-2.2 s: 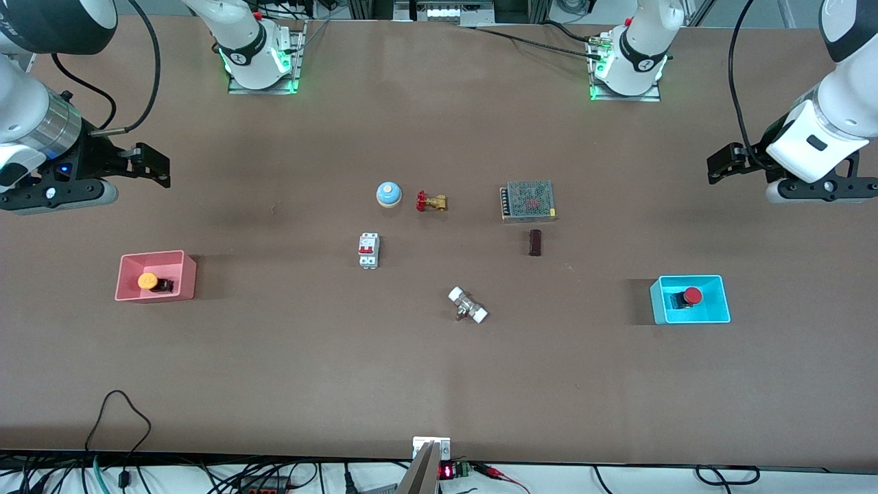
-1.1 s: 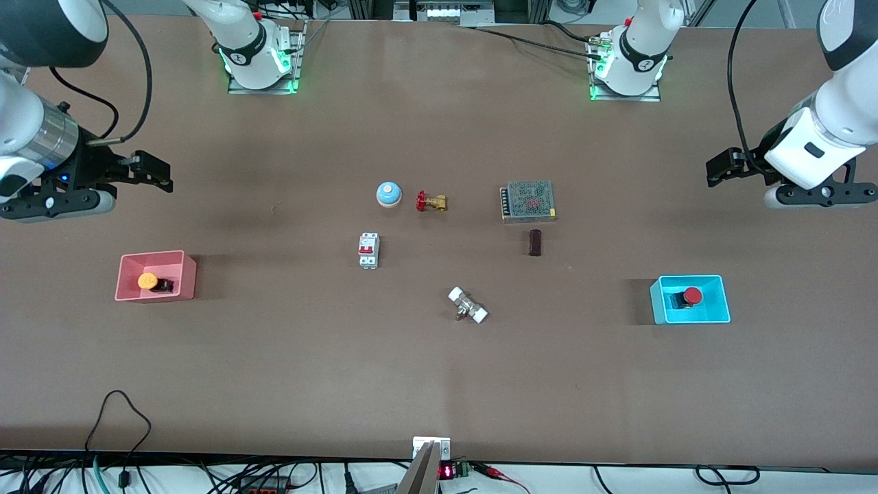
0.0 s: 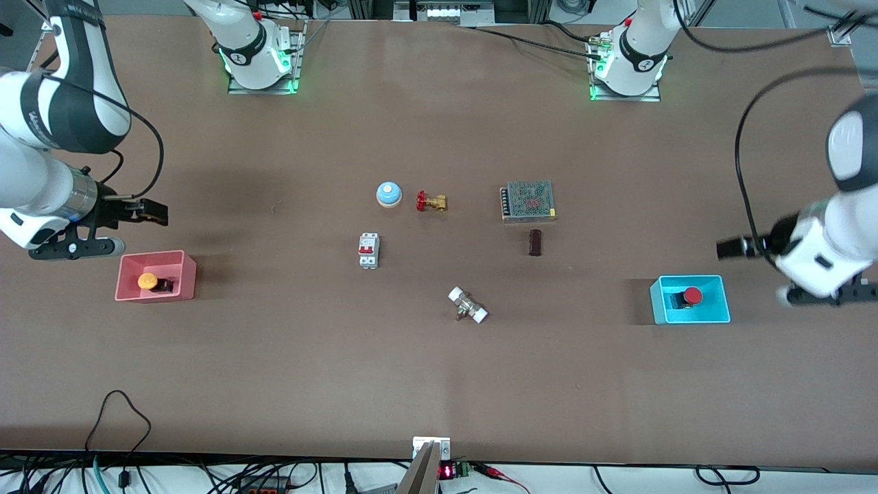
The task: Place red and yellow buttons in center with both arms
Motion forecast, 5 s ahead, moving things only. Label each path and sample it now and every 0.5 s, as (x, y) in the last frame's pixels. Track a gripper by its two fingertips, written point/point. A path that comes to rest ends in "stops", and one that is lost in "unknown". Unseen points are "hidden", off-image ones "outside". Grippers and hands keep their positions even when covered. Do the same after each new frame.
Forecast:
yellow push button: (154, 283) (154, 283) (154, 283) (154, 283) (154, 283) (154, 283) (155, 278) (160, 265) (165, 252) (229, 244) (285, 252)
robot's left gripper: (721, 257)/(771, 253) (702, 295)/(746, 290) (686, 302)/(725, 298) (670, 303)/(707, 300) (671, 302)/(697, 299) (681, 303)/(694, 302) (703, 294)/(718, 293) (669, 293)/(685, 293) (584, 290)/(599, 290) (555, 301)/(569, 300) (547, 298)/(560, 298)
robot's right gripper: (118, 225)/(164, 222) (115, 254)/(159, 251) (108, 276)/(151, 269) (123, 281)/(164, 274) (129, 284)/(169, 277) (132, 285)/(168, 278) (143, 284)/(160, 281) (143, 284)/(159, 281) (146, 254)/(163, 250) (226, 241)/(243, 239) (285, 249)/(300, 249)

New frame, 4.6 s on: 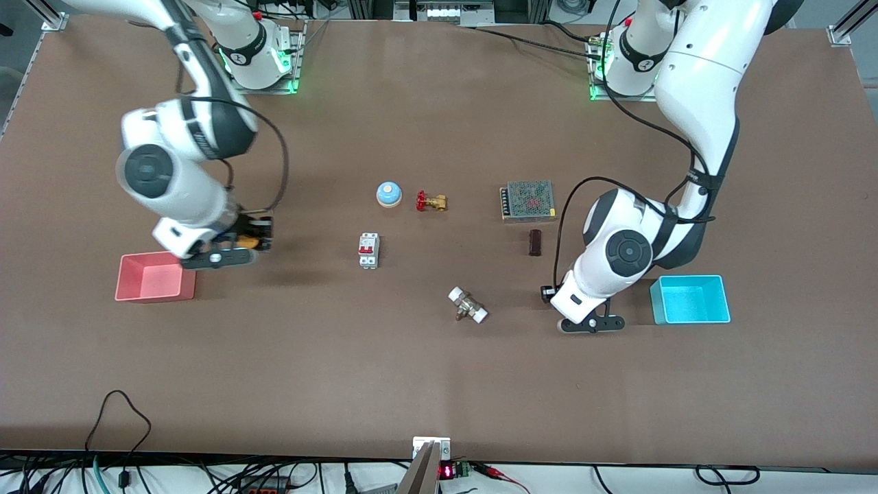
yellow push button: (252, 243) (296, 255) stops
robot's left gripper: (552, 301)/(566, 300) (547, 298)/(560, 297) (538, 298)/(571, 296) (541, 296)/(578, 295) (584, 268)/(627, 272) (671, 232)/(721, 237) (714, 234)/(770, 237) (716, 234)/(771, 235) (726, 173)/(783, 173) (718, 183)/(773, 187) (718, 185)/(774, 188)
robot's right gripper: (247, 240)/(263, 239) (289, 253)/(304, 252) (285, 256)/(300, 255) (288, 259)/(303, 258) (284, 260)/(305, 258) (266, 267)/(305, 266) (201, 248)/(247, 251) (126, 205)/(180, 204) (128, 198)/(182, 196) (124, 195)/(177, 194) (117, 196)/(170, 196)

